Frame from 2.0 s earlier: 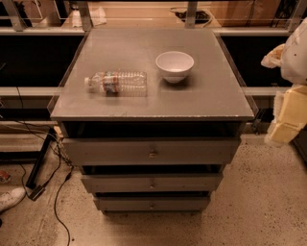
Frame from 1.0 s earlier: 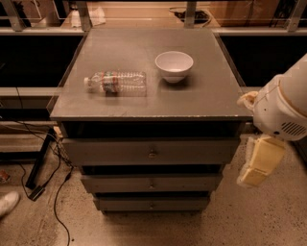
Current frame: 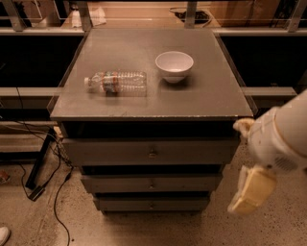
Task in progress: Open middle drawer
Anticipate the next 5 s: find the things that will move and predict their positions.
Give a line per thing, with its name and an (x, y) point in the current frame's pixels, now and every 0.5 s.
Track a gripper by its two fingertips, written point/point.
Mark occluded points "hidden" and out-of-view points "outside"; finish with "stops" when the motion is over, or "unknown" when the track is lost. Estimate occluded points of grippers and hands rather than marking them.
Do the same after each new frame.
robot gripper: (235, 125)/(233, 210) (224, 151)/(225, 228) (213, 176)/(217, 244) (200, 186)/(194, 244) (179, 191)/(165, 244) (180, 190)/(165, 244) (179, 189)/(162, 244) (179, 186)/(158, 238) (179, 184)/(157, 233) (179, 183)/(156, 230) (178, 182)/(156, 226)

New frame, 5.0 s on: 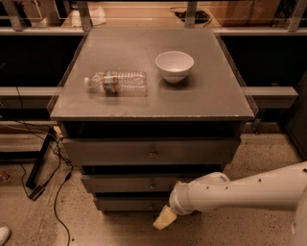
robot gripper: (178, 182)/(156, 226) (182, 172)/(160, 216) (182, 169)/(161, 212) (181, 169)/(161, 211) (181, 170)/(161, 211) (180, 170)/(162, 211) (179, 173)/(163, 214) (181, 175)/(165, 219) (183, 177)/(167, 224) (187, 183)/(172, 230) (198, 199)/(186, 244)

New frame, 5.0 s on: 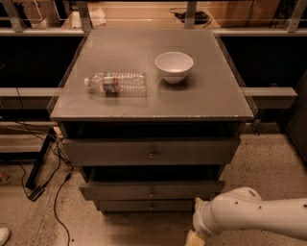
gray drawer with knob: (152, 186) (152, 186) (152, 186) (152, 187) (152, 187) (152, 188) (152, 189) (152, 190) (152, 190) (152, 192) (152, 193)
robot gripper: (198, 199)/(186, 244) (193, 192)/(180, 242) (187, 179)/(173, 228) (183, 170)/(169, 216) (183, 174)/(170, 220) (183, 178)/(170, 224) (183, 180)/(171, 226) (186, 183)/(174, 232) (185, 183)/(173, 231) (186, 186)/(176, 236) (189, 189)/(178, 240)

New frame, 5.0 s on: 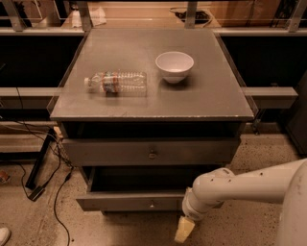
robot gripper: (189, 189)/(178, 240) (189, 190)/(180, 242) (191, 195)/(182, 244) (190, 189)/(180, 239) (189, 184)/(178, 232) (187, 181)/(177, 228) (187, 184)/(177, 230) (190, 187)/(182, 237) (190, 188)/(183, 239) (191, 189)/(184, 240) (196, 192)/(187, 244)

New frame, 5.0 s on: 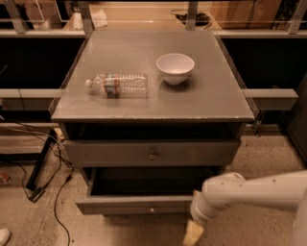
robot gripper: (196, 192)/(187, 244) (196, 191)/(187, 244) (196, 191)/(188, 244) (196, 191)/(188, 244) (196, 192)/(189, 244) (196, 192)/(189, 244) (197, 192)/(189, 244) (195, 188)/(188, 240) (192, 178)/(184, 228) (189, 172)/(181, 221) (188, 178)/(181, 226)

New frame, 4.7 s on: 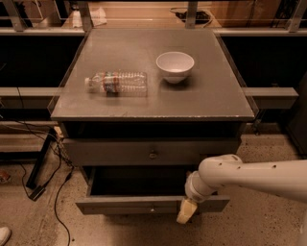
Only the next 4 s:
robot gripper: (189, 172)/(180, 221) (187, 180)/(181, 228) (190, 188)/(185, 236) (191, 189)/(187, 239) (192, 189)/(188, 240) (193, 190)/(188, 240) (194, 191)/(187, 242) (199, 197)/(190, 244) (212, 216)/(199, 244)

